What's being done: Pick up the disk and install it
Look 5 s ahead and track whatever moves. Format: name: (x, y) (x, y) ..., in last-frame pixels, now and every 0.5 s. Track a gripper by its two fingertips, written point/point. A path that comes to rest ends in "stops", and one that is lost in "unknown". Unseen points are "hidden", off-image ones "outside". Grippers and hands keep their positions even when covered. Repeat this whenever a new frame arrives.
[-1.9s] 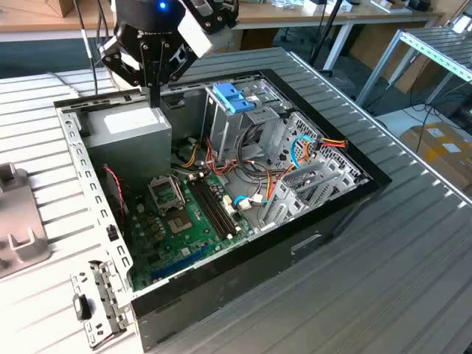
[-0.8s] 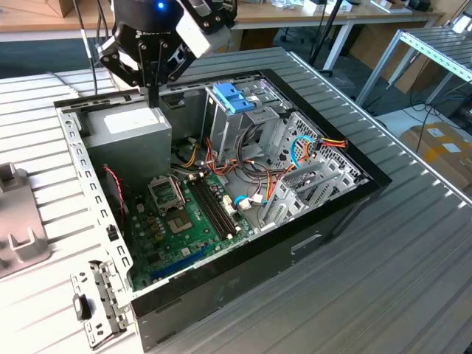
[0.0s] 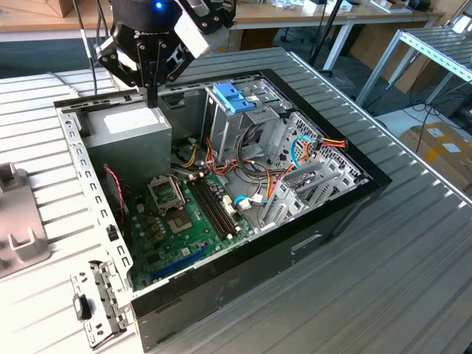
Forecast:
gripper: (155, 107)/(154, 107) (154, 107)/(154, 107) (153, 107)/(153, 107) (152, 107)/(152, 107) (151, 107)/(151, 108) (150, 108)/(150, 108) (150, 108)/(149, 108) (148, 108)/(148, 108) (146, 108)/(146, 109) (144, 109)/(144, 109) (143, 109)/(142, 109)

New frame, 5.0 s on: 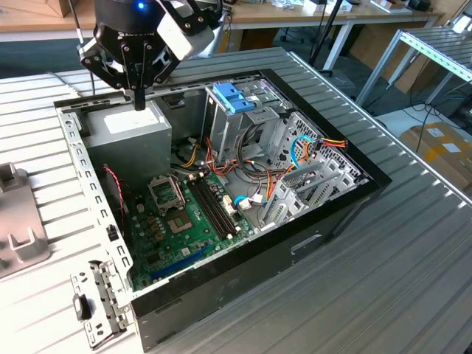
gripper: (143, 109)/(142, 109) (141, 110)/(140, 110) (139, 110)/(138, 110) (137, 111)/(136, 111) (134, 111)/(133, 111) (132, 112)/(131, 112) (130, 112)/(129, 112) (127, 113)/(126, 113) (125, 113)/(124, 113) (123, 113)/(123, 114) (121, 114)/(120, 114)

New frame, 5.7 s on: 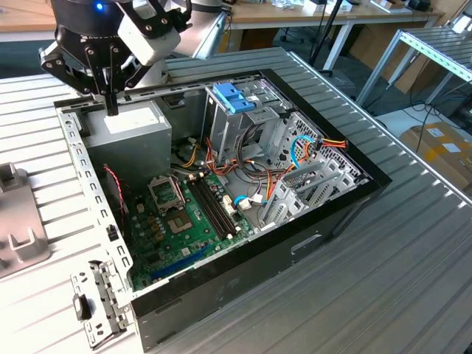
gripper: (116, 115)/(115, 115) (113, 116)/(112, 116) (110, 116)/(109, 116) (107, 117)/(107, 117) (103, 118)/(102, 118) (100, 118)/(100, 118) (97, 119)/(97, 119) (94, 120)/(93, 120) (91, 120)/(90, 120) (88, 121)/(87, 121) (85, 122)/(84, 122)

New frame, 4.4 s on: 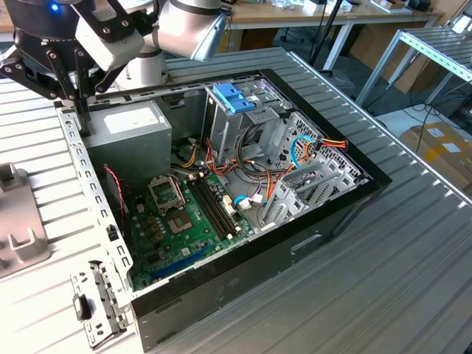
gripper: (88, 121)/(88, 121) (85, 122)/(85, 122) (83, 122)/(82, 122) (78, 123)/(78, 123) (74, 124)/(73, 124) (68, 125)/(68, 125) (65, 126)/(65, 126) (61, 127)/(61, 127) (57, 128)/(57, 128) (54, 128)/(54, 128) (49, 129)/(48, 130)

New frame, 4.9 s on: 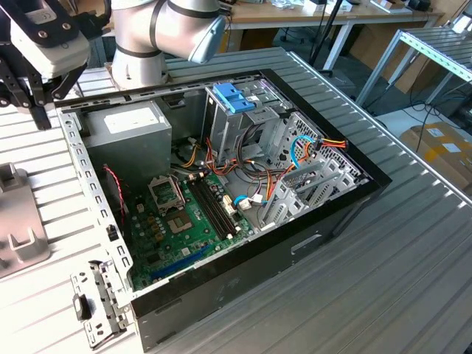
gripper: (49, 129)/(49, 129) (46, 130)/(45, 130) (42, 131)/(41, 131) (39, 132)/(39, 132) (35, 132)/(35, 132) (32, 133)/(31, 133) (28, 134)/(28, 134) (25, 135)/(24, 135) (21, 136)/(20, 136) (17, 136)/(16, 136) (12, 137)/(11, 138)

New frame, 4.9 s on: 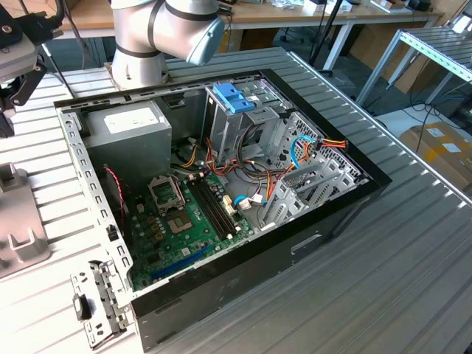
gripper: (13, 137)/(12, 137) (9, 138)/(8, 138) (7, 139)/(6, 139) (5, 139)/(5, 139) (3, 139)/(2, 140) (0, 140)/outside outside outside outside outside outside

